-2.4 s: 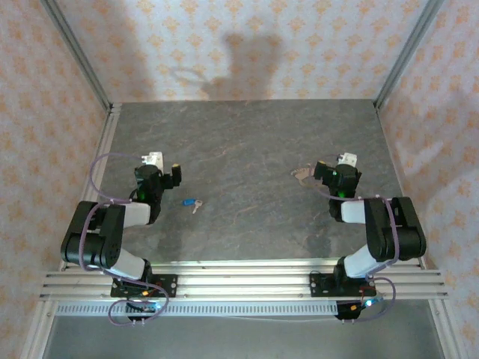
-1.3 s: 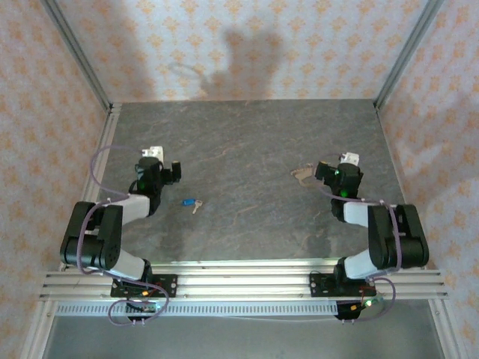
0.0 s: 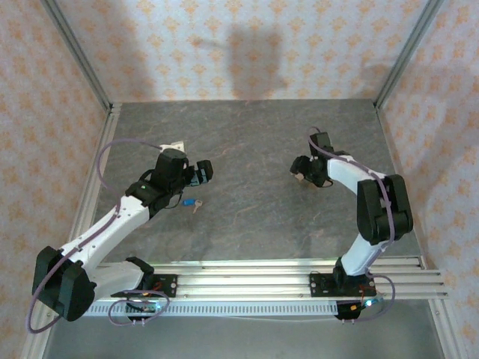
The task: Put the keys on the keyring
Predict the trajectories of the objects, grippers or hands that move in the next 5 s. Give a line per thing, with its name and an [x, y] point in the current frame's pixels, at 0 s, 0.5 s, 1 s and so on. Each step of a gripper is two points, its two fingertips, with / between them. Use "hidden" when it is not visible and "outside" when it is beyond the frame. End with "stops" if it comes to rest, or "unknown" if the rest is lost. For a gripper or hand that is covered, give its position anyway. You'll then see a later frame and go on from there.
metal plate with keyrings: [308, 177] hidden hidden hidden [250, 192] stops
robot's left gripper: [182, 170]/[207, 165] [184, 173]/[209, 169] [185, 173]/[209, 169] [186, 174]/[211, 170] [187, 173]/[211, 168] [184, 173]/[208, 169] [187, 165]/[211, 160] [196, 169]/[220, 165] [217, 178]/[240, 175] [229, 182]/[251, 177] [234, 182]/[255, 178]
robot's right gripper: [296, 170]/[311, 178] [293, 171]/[307, 179] [281, 175]/[296, 180] [257, 180]/[273, 184] [221, 189]/[237, 192] [218, 189]/[234, 192] [224, 180]/[242, 183] [263, 191]/[281, 196] [271, 190]/[291, 193] [268, 186]/[282, 191] [264, 189]/[277, 193]

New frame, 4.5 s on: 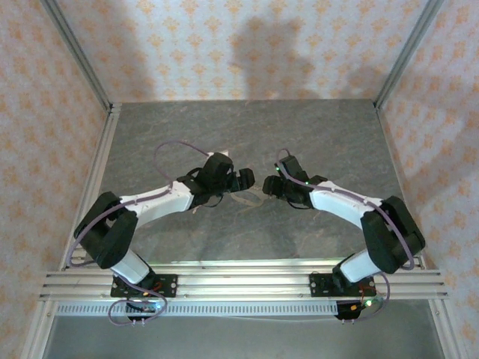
robot's right gripper: [268, 186]/[283, 190] [264, 189]/[277, 193] [263, 190]/[275, 195] [263, 190]/[275, 195] [261, 188]/[274, 192] [260, 188]/[272, 193] [255, 198]/[266, 202] [268, 189]/[279, 193] [265, 190]/[276, 194] [266, 186]/[276, 190] [269, 189]/[277, 191]

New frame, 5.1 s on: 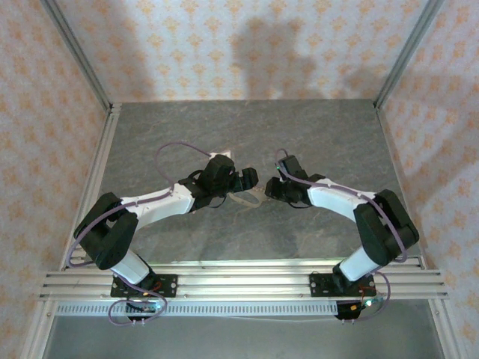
robot's right gripper: [269, 190]/[277, 192] [266, 194]/[273, 196] [264, 193]/[271, 194] [257, 199]/[264, 200] [266, 191]/[277, 193] [267, 196]/[277, 197] [265, 197]/[275, 196] [265, 201]/[273, 198] [268, 202]/[275, 198] [266, 199]/[272, 196] [266, 199]/[270, 197]

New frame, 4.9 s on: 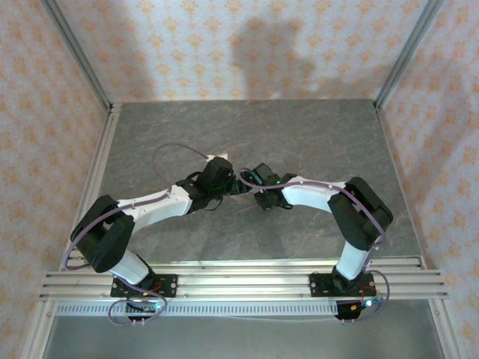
metal plate with keyrings: [245, 192] [245, 191] [244, 187] [245, 184] [249, 177] [250, 166] [251, 164] [252, 167] [251, 167] [251, 166] [251, 162]
robot's left gripper: [227, 183]/[250, 179] [227, 182]/[249, 178] [224, 177]/[246, 172] [218, 171]/[239, 165] [220, 169]/[239, 165] [220, 149]/[234, 145] [236, 132]/[242, 132] [251, 141]/[256, 142] [252, 144]/[255, 145] [255, 149]/[257, 149] [257, 150]/[258, 151]
robot's right gripper: [266, 199]/[271, 196] [267, 195]/[267, 195] [258, 192]/[258, 192] [258, 179]/[258, 179] [261, 166]/[261, 166] [262, 155]/[262, 155] [260, 151]/[260, 151] stops

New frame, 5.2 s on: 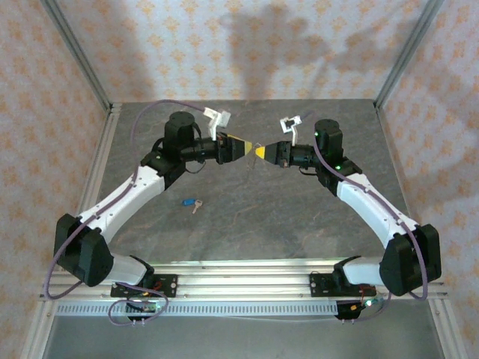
metal plate with keyrings: [251, 159] [251, 162] [251, 165] [253, 169] [258, 172] [265, 173] [261, 171] [263, 172] [266, 173] [262, 170] [265, 163]
robot's left gripper: [247, 143]/[251, 145] [247, 141]/[251, 144] [256, 146]/[259, 148] [257, 150]/[257, 150] [258, 148]/[258, 148] [260, 154]/[260, 154] [263, 150]/[263, 150] [264, 150]/[264, 150] [264, 149]/[264, 149] [264, 147]/[264, 147] [243, 135]/[253, 138]
robot's right gripper: [257, 151]/[257, 151] [257, 152]/[257, 152] [257, 152]/[257, 152] [257, 155]/[257, 155] [260, 151]/[263, 151] [279, 138]/[282, 139] [275, 142]/[277, 142] [269, 148]/[270, 148] [267, 152]/[268, 152] [267, 150]/[267, 150] [274, 144]/[274, 144]

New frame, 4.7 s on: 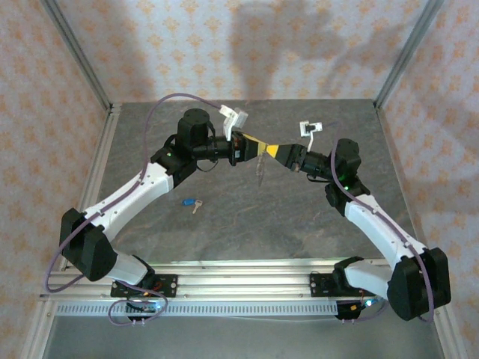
metal plate with keyrings: [260, 168] [268, 161] [266, 162] [266, 158] [266, 154] [268, 159] [267, 161] [268, 162] [270, 165] [273, 169] [276, 172]
robot's left gripper: [262, 143]/[264, 145] [240, 131]/[250, 133] [251, 135]/[258, 136] [260, 138]/[265, 139] [265, 139]/[268, 140] [266, 139]/[270, 140] [268, 139]/[269, 139] [269, 140]/[269, 140] [273, 142]/[273, 142] [276, 149]/[276, 149] [276, 150]/[276, 150]
robot's right gripper: [269, 148]/[269, 148] [276, 142]/[276, 142] [273, 140]/[273, 140] [273, 139]/[273, 139] [273, 140]/[273, 140] [273, 140]/[273, 140] [272, 140]/[272, 140] [275, 141]/[276, 142] [286, 138]/[288, 138] [282, 143]/[284, 143] [280, 146]/[280, 146]

